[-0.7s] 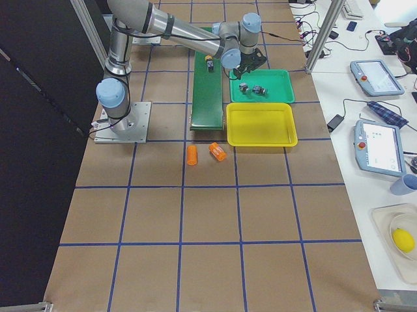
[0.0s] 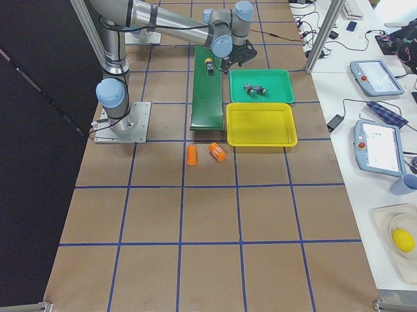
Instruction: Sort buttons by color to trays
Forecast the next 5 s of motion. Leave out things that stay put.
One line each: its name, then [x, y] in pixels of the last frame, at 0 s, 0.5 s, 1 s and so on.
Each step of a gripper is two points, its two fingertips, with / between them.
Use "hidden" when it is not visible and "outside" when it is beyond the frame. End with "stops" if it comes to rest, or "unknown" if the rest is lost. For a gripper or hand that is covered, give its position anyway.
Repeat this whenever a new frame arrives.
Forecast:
yellow push button: [209, 66] [209, 69] [210, 72] [217, 72] [224, 72] [231, 80] [240, 103] [248, 123] stops
robot's right gripper: [238, 67]/[225, 74] [221, 68]/[207, 73] [216, 70]/[202, 74] [211, 74]/[200, 77] [216, 74]/[211, 76] [237, 83]/[233, 86] [249, 104]/[243, 110] [245, 87]/[233, 97] [229, 72]/[216, 79] [222, 66]/[208, 72] [218, 70]/[204, 74]

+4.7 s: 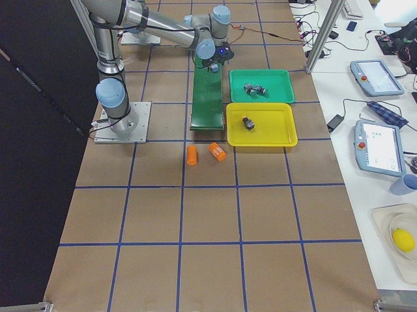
yellow push button: [214, 66] [215, 66] [217, 65] [222, 69] [235, 90] [237, 106] [237, 115] stops
robot's right gripper: [221, 66]/[207, 71] [216, 72]/[203, 76] [213, 71]/[207, 73] [226, 68]/[221, 71] [244, 97]/[239, 101] [246, 89]/[235, 99] [227, 66]/[219, 78] [214, 50]/[211, 63] [213, 46]/[211, 59] [217, 48]/[215, 60] [214, 46]/[212, 59]

